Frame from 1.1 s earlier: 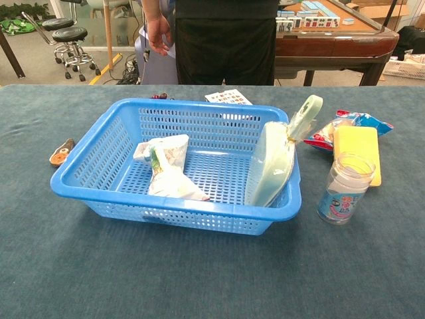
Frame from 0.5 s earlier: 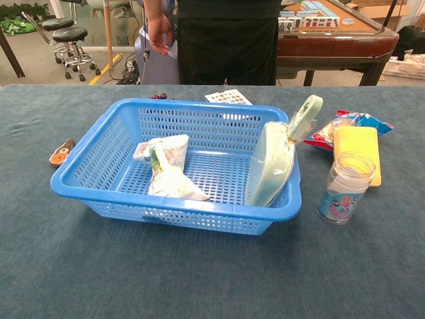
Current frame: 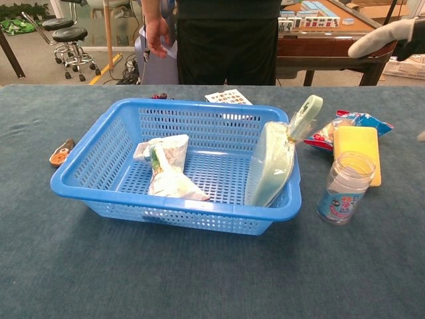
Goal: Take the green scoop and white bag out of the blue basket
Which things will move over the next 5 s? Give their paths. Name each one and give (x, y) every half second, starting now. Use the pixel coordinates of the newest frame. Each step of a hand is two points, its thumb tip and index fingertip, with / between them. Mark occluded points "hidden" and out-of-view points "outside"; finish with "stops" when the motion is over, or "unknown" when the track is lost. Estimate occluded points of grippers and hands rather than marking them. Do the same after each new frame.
green scoop in plastic wrap: (278, 156) (278, 156) (277, 155) (274, 154) (259, 150) (287, 114) (340, 57) (360, 58) (331, 77) (320, 108) (335, 122)
right robot hand: (418, 138)/(349, 54) (337, 145)/(263, 81) (302, 155)/(237, 106) (284, 159)/(228, 120) (271, 150)/(242, 129) (305, 111)/(286, 96) (366, 49)/(343, 34) (379, 53)/(366, 36) (340, 70)/(335, 56) (343, 74)/(316, 36) (324, 81)/(279, 29)

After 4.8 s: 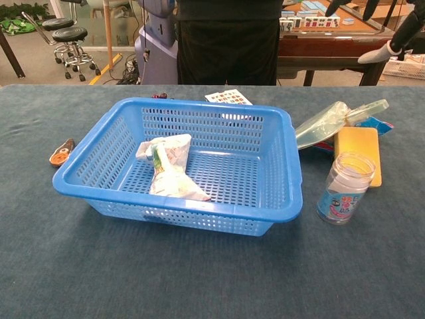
white printed bag: (171, 169) (171, 169) (171, 169) (171, 169) (175, 169) (172, 139) (237, 70) (305, 48) (313, 64) (294, 113) (294, 113)
right robot hand: (359, 61)/(327, 15) (271, 110)/(207, 51) (215, 156)/(139, 107) (199, 180)/(128, 142) (187, 183)/(154, 160) (176, 150)/(159, 126) (247, 80)/(228, 45) (312, 58)/(297, 22) (315, 76)/(304, 45) (297, 77)/(270, 37) (406, 53)/(396, 29)

